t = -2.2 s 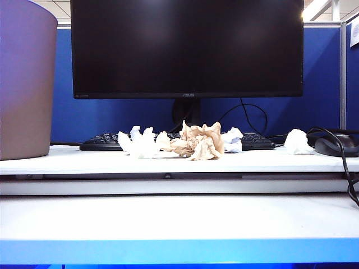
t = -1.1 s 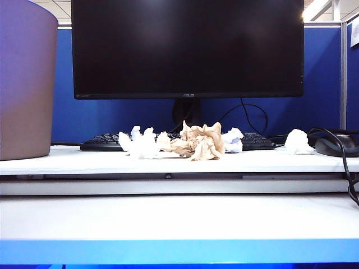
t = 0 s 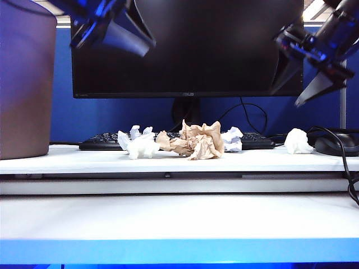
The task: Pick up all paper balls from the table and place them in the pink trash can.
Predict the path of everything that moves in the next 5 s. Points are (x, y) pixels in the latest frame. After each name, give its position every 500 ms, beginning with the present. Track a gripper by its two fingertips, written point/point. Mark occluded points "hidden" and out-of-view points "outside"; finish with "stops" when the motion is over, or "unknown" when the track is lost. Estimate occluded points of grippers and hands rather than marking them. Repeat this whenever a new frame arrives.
jagged white paper ball: (136, 140) (136, 140) (136, 140) (136, 140) (136, 140) (140, 138) (148, 131) hidden hidden hidden hidden
round white tissue ball: (298, 142) (296, 142) (294, 142) (285, 142) (279, 143) (275, 143) (269, 127) hidden hidden hidden hidden
robot's left gripper: (144, 53)/(155, 44) (132, 97)/(159, 81) (130, 117)/(157, 105) (114, 119)/(143, 114) (112, 132)/(141, 130) (122, 152)/(149, 151) (143, 141)/(145, 141) (146, 50)/(148, 49) outside outside outside
robot's right gripper: (271, 93)/(297, 104) (266, 121)/(299, 134) (267, 131)/(301, 144) (267, 135)/(287, 142) (277, 138)/(277, 138) (273, 136)/(274, 137) (263, 110)/(264, 111) outside outside outside outside

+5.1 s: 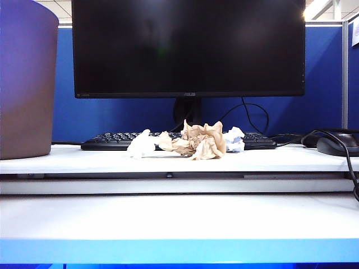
small white tissue ball: (141, 145) (141, 145) (141, 145) (141, 145) (141, 145) (141, 145) (141, 145) (144, 147) (135, 113) hidden hidden
jagged white paper ball: (225, 140) (225, 140) (225, 140) (225, 140) (225, 140) (222, 138) (217, 135) (215, 125) (200, 83) (173, 14) hidden
robot's left gripper: outside outside outside outside (122, 89)/(139, 85) (116, 127)/(132, 127) (128, 134)/(145, 134) (135, 157)/(156, 159) (135, 154)/(138, 154) outside outside
robot's right gripper: outside outside outside (216, 79)/(245, 87) (216, 122)/(246, 126) (210, 144)/(240, 148) (220, 144)/(222, 145) (219, 138)/(220, 138) (205, 105)/(207, 105) (169, 9)/(170, 11) outside

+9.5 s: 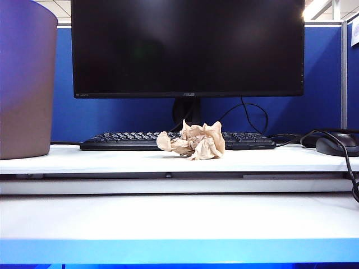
large brown paper ball: (194, 141) (194, 141) (194, 141) (194, 141) (194, 141) (194, 142) (194, 131) (195, 74) hidden hidden hidden
robot's left gripper: outside outside outside outside (166, 88)/(196, 69) (179, 133)/(210, 122) (182, 143)/(212, 136) (208, 126)/(211, 125) outside outside outside

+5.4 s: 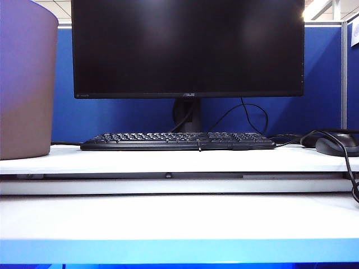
robot's right gripper: outside outside outside outside (354, 45)/(355, 45) (355, 52)/(356, 52) (356, 54)/(358, 55) stops

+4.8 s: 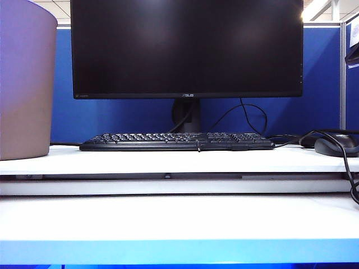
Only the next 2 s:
robot's right gripper: (356, 55)/(358, 55) (356, 55)/(358, 55) outside outside outside

